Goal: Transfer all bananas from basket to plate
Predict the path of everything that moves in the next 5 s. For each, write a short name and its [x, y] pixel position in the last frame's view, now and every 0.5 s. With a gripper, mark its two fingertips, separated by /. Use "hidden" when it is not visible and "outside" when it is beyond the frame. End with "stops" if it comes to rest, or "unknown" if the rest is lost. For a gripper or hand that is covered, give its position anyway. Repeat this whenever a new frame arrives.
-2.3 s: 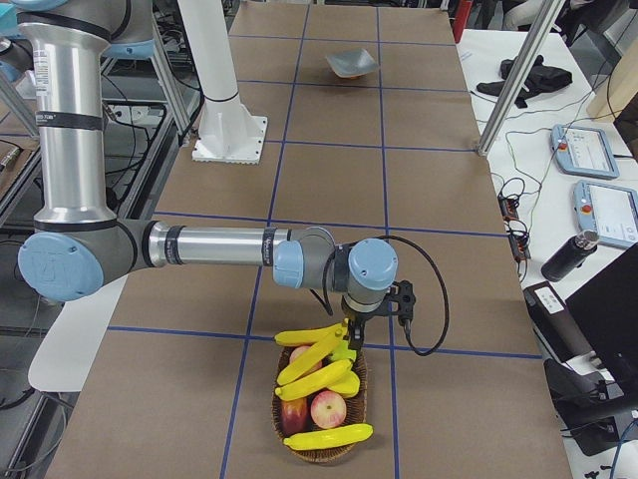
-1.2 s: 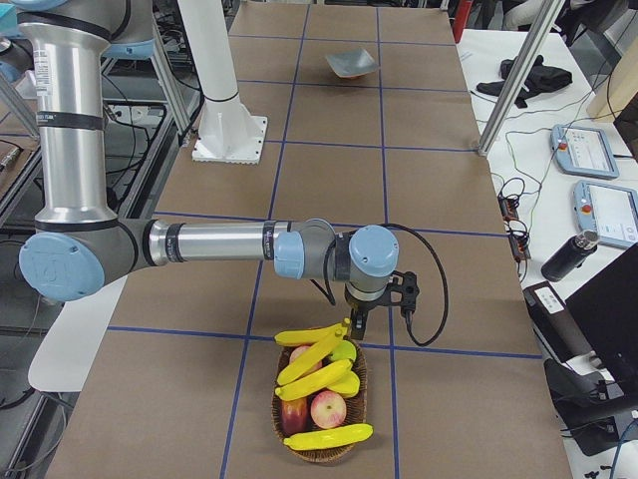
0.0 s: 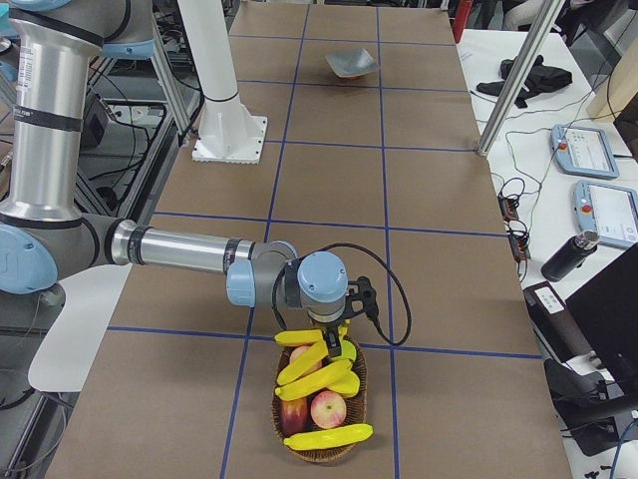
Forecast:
robot's right gripper: [324, 310]/[333, 346] [321, 317]/[330, 353] [325, 321]/[334, 356] [326, 319]/[336, 353] [324, 322]/[333, 355] [323, 324]/[332, 356] [326, 326]/[335, 355] [324, 329]/[332, 359] [323, 330]/[331, 359] [327, 331]/[333, 354] [333, 332]/[337, 347]

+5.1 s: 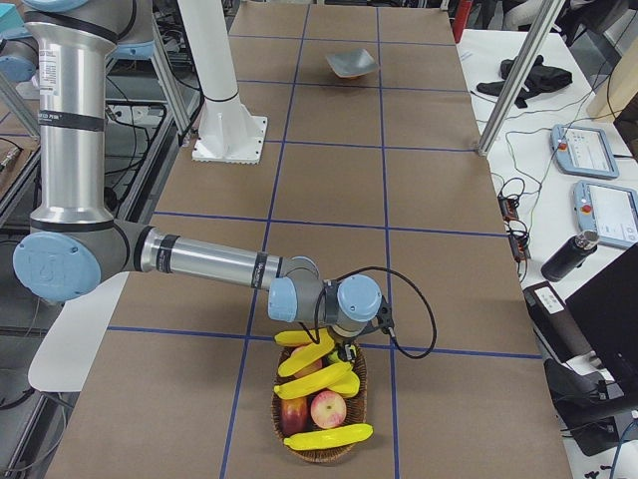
yellow banana: [310, 352] [315, 350] [329, 305] [345, 254] [360, 204] [359, 163] [355, 135] [351, 119] [346, 102] [344, 97] [342, 95]
robot's left gripper: outside/[367, 4] outside/[367, 4] outside/[368, 4] outside/[370, 3] [383, 5]/[380, 15] [391, 21]/[392, 29] [388, 51]/[393, 54] [381, 58]/[389, 55] [369, 61]/[376, 56] [351, 67]/[356, 61] [325, 81]/[328, 74]
robot's right gripper: [333, 332]/[337, 347] [339, 328]/[344, 343] [343, 305]/[347, 320] [372, 244]/[375, 259] [389, 184]/[389, 197] [384, 149]/[383, 161] [375, 125]/[373, 136] [366, 111]/[363, 121] [362, 99]/[357, 108] [361, 94]/[355, 103] [359, 92]/[354, 101]

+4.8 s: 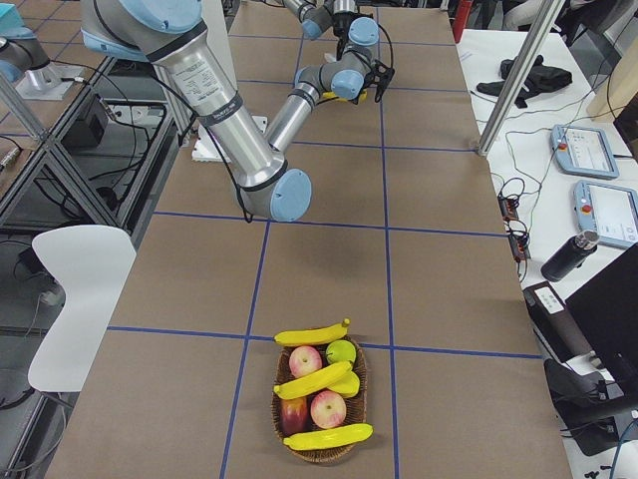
yellow banana: [343, 96] [341, 94] [339, 92] [337, 91] [337, 90] [337, 90] [338, 90] [340, 91] [342, 93] [359, 88] [363, 74]
robot's left gripper: [337, 74]/[341, 67] [319, 86]/[321, 80] [320, 90]/[323, 84] [320, 93]/[322, 87] [317, 96]/[319, 91] [317, 97]/[318, 94] [317, 97]/[318, 95] [316, 96]/[318, 94] [318, 99]/[320, 97] [337, 98]/[340, 97] [351, 80]/[355, 80]
robot's right gripper: [360, 93]/[355, 102] [358, 91]/[353, 100] [355, 88]/[350, 97] [353, 88]/[348, 97] [352, 86]/[348, 96] [351, 88]/[347, 98] [350, 88]/[346, 97] [353, 81]/[344, 100] [354, 74]/[344, 97] [363, 76]/[352, 100] [375, 98]/[367, 124]

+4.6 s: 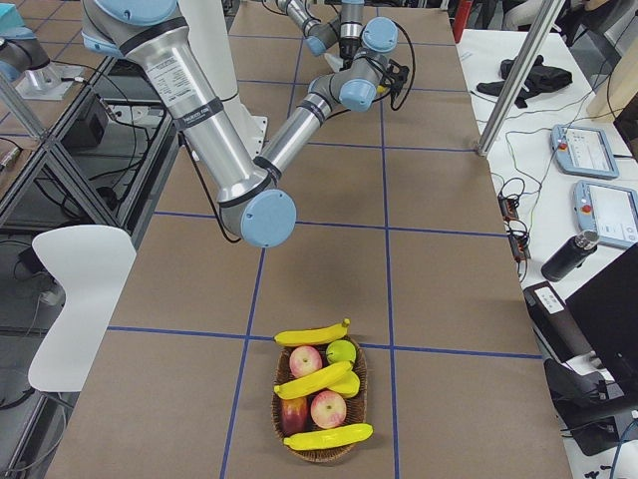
yellow banana: [365, 86] [362, 69] [359, 53] [355, 53] [353, 58] [353, 62] stops
robot's left gripper: [344, 95]/[347, 94] [351, 71]/[356, 71] [346, 57]/[351, 58] [338, 58]/[343, 59] [338, 62]/[343, 64] [344, 49]/[356, 51] [365, 28]/[377, 28] [380, 15]/[390, 15] stops
robot's right gripper: [368, 81]/[357, 106] [377, 103]/[370, 129] [381, 113]/[374, 139] [382, 117]/[375, 142] [382, 117]/[375, 143] [382, 118]/[375, 143] [387, 141]/[384, 168] [391, 213]/[393, 241] [370, 271]/[374, 301] [334, 300]/[338, 331] [316, 333]/[327, 366]

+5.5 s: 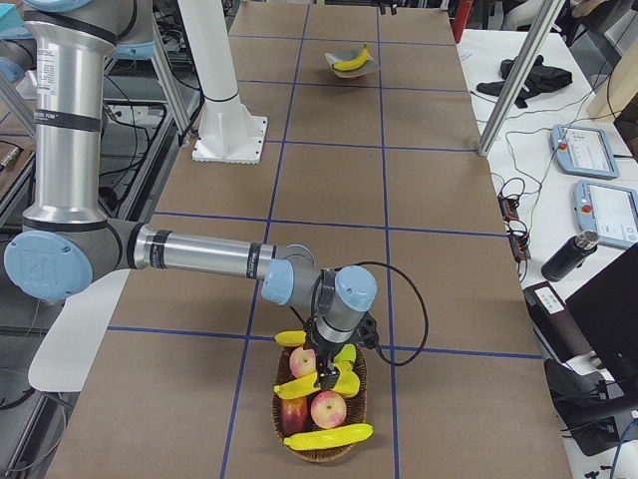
bright yellow banana: [314, 381] [314, 381] [314, 381] [314, 381] [314, 381] [331, 361] [349, 340] [368, 318] [379, 245] [390, 166] [377, 126]
robot's left gripper: [383, 14]/[393, 14] [384, 14]/[393, 14] [385, 14]/[394, 14] [386, 13]/[396, 13] [388, 13]/[397, 12] [388, 12]/[397, 12] [387, 13]/[397, 13] [387, 15]/[397, 15] [387, 25]/[395, 26] [388, 36]/[395, 37] [386, 56]/[392, 55]
robot's right gripper: [306, 350]/[316, 384] [301, 358]/[310, 393] [294, 364]/[302, 400] [289, 369]/[298, 405] [288, 376]/[296, 407] [290, 383]/[295, 401] [301, 374]/[306, 389] [333, 333]/[339, 347] [387, 245]/[393, 257] [380, 164]/[384, 173] [354, 120]/[355, 129]

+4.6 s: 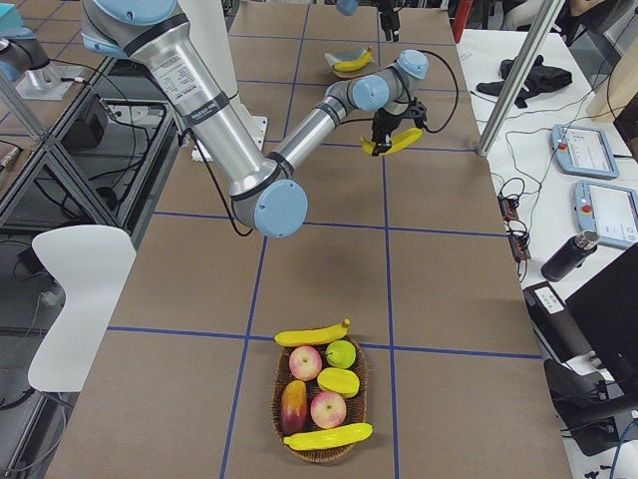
bright yellow banana: [393, 143] [371, 120] [351, 99] [348, 97] [346, 96] [344, 95] [342, 94] [341, 93] [342, 95] [343, 98] [345, 100]
robot's left gripper: [388, 40]/[395, 41] [384, 62]/[390, 60] [372, 74]/[378, 69] [358, 81]/[362, 74] [351, 89]/[354, 81] [351, 91]/[353, 84] [347, 95]/[350, 88] [345, 98]/[347, 93] [345, 100]/[347, 96] stops
robot's right gripper: [372, 147]/[375, 156] [347, 112]/[348, 121] [334, 98]/[334, 107] [330, 97]/[331, 105] [327, 95]/[328, 104] [324, 92]/[325, 101] [324, 92]/[325, 101] [324, 92]/[325, 101] [324, 92]/[324, 101] [325, 89]/[326, 100] [328, 81]/[328, 103]

